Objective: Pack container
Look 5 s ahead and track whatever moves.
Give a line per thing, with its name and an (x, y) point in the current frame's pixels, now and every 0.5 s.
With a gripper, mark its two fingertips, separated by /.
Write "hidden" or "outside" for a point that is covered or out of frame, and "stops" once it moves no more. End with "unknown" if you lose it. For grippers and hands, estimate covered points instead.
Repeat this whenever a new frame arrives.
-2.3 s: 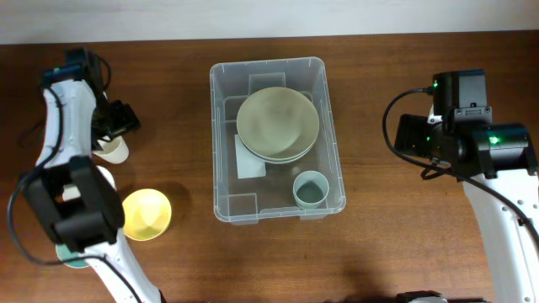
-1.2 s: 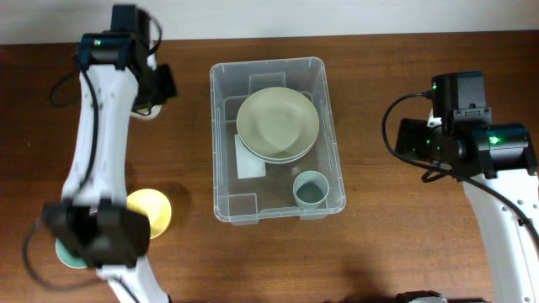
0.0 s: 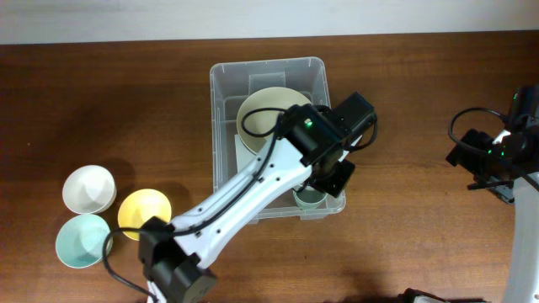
small yellow bowl: (145, 215) (145, 215) (145, 215) (145, 215) (145, 215) (144, 219) (152, 220) (211, 178) (242, 176) (251, 186) (254, 184)
robot's left gripper: (326, 181)/(327, 181) (311, 178)/(335, 191) (156, 130)/(191, 123) (133, 177)/(162, 163) (152, 211)/(176, 199) (159, 221)/(174, 213) (165, 206)/(165, 206) (224, 135)/(224, 135) (275, 179)/(275, 179) (262, 187)/(279, 189) (139, 146)/(172, 132)

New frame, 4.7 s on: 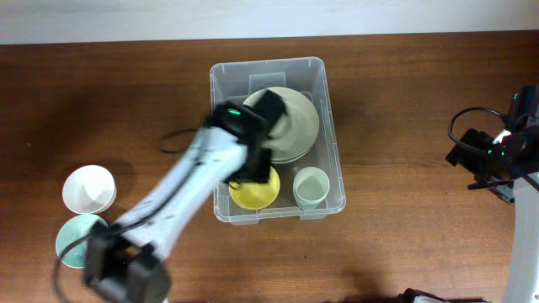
small white bowl: (89, 189) hidden (92, 188) (109, 175) (150, 148) (225, 145) (237, 161) (249, 177) (254, 183) stops
small teal bowl: (83, 241) (83, 241) (83, 241) hidden (83, 241) (83, 241) (83, 241) (83, 241) (86, 240) (91, 238) (95, 237)
robot's left gripper: (240, 178)/(261, 179) (97, 152)/(129, 134) (105, 180)/(130, 164) (127, 176)/(128, 175) (172, 123)/(172, 123) (260, 145)/(260, 145) (274, 181)/(281, 183) (209, 158)/(233, 157) (67, 178)/(94, 154) (93, 232)/(113, 208) (112, 222)/(114, 220)

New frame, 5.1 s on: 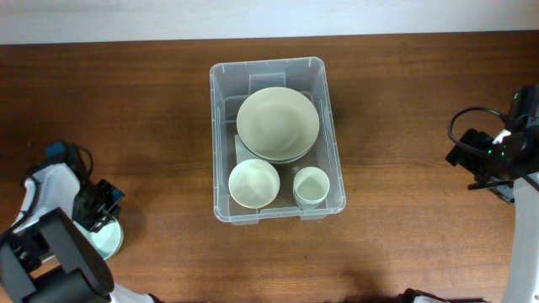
small teal bowl: (96, 237) (150, 176) (203, 158) (246, 174) (251, 180) stops
robot's left gripper: (115, 217)/(116, 216) (147, 148)/(147, 148) (252, 150)/(252, 150) (266, 173)/(276, 174) (233, 156)/(254, 157) (105, 134)/(131, 118) (105, 140)/(130, 125) (107, 141)/(131, 125) (106, 134)/(131, 120) (128, 98)/(173, 94) (123, 108)/(170, 105)
robot's right gripper: (456, 157)/(492, 182) (456, 157)/(492, 182) (456, 157)/(492, 182) (456, 157)/(492, 182) (455, 154)/(491, 178) (404, 122)/(404, 122) (343, 125)/(343, 125) (331, 126)/(331, 126) (345, 119)/(351, 118) (357, 88)/(397, 87) (383, 94)/(426, 99)

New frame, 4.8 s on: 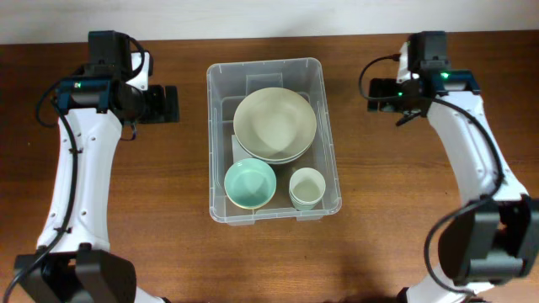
robot's left gripper: (130, 110)/(174, 107) (112, 132)/(164, 130) (116, 208)/(169, 205) (123, 228)/(173, 224) (123, 228)/(173, 224) (123, 230)/(174, 226) (123, 230)/(174, 226) (123, 230)/(174, 226) (123, 230)/(174, 226) (128, 219)/(177, 215) (126, 189)/(176, 189)
robot's right gripper: (373, 99)/(414, 102) (396, 114)/(443, 122) (387, 195)/(433, 198) (389, 201)/(435, 204) (391, 208)/(438, 211) (387, 186)/(432, 186) (383, 181)/(428, 181) (379, 185)/(423, 183) stops

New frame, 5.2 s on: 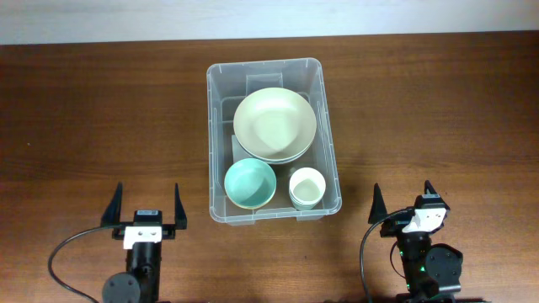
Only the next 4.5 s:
robot's left gripper: (122, 184)/(174, 185) (133, 191)/(181, 194) (133, 191)/(181, 194) (133, 191)/(181, 194) (133, 191)/(181, 194) (133, 191)/(181, 194) (133, 191)/(181, 194) (138, 191)/(185, 193) stops

